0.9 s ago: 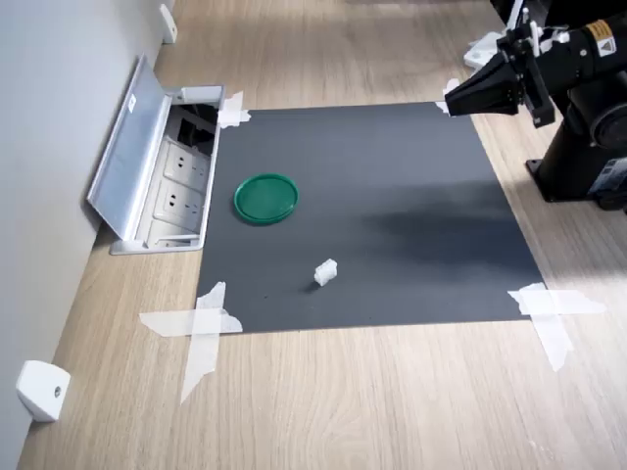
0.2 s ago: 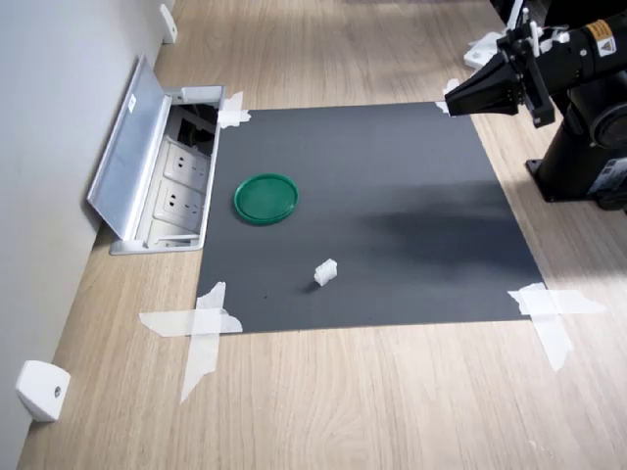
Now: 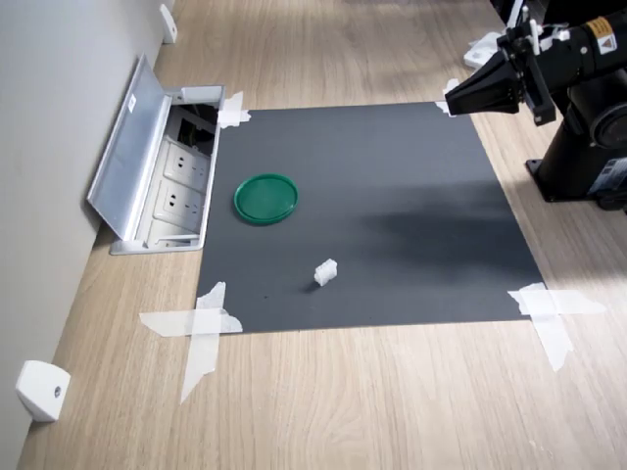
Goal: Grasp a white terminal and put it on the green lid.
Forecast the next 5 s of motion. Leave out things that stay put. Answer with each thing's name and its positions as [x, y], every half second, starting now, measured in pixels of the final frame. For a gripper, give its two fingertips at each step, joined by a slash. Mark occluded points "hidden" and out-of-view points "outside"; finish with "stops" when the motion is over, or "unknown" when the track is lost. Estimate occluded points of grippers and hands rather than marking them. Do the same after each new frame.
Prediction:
black robot gripper: [446, 97]/[451, 112] [426, 95]/[436, 109] [390, 119]/[406, 133] [354, 144]/[376, 157] [329, 175]/[365, 196] [308, 209]/[358, 240] [305, 229]/[351, 259] [307, 253]/[351, 283] [307, 262]/[349, 292] [295, 252]/[336, 283] [303, 261]/[344, 292]

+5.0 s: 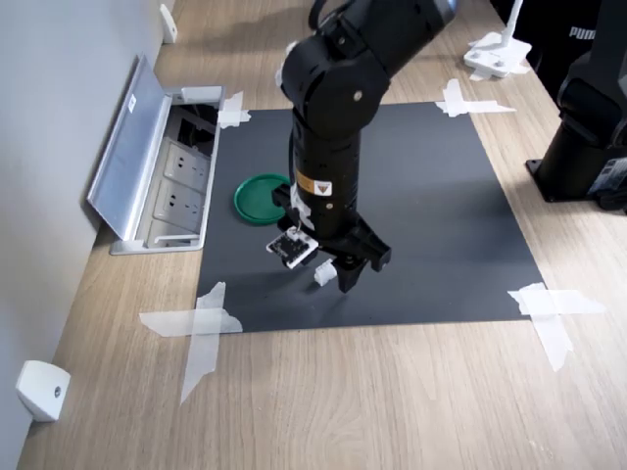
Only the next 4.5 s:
white terminal block: [325, 272] [325, 272] [328, 264] [297, 215] [266, 165] [270, 188] [276, 188] stops
black robot gripper: [303, 261]/[344, 292] [312, 268]/[338, 287] [321, 261]/[334, 271] [291, 212]/[304, 221] [262, 163]/[273, 170] [265, 186]/[277, 194] [246, 170]/[281, 193] outside outside outside

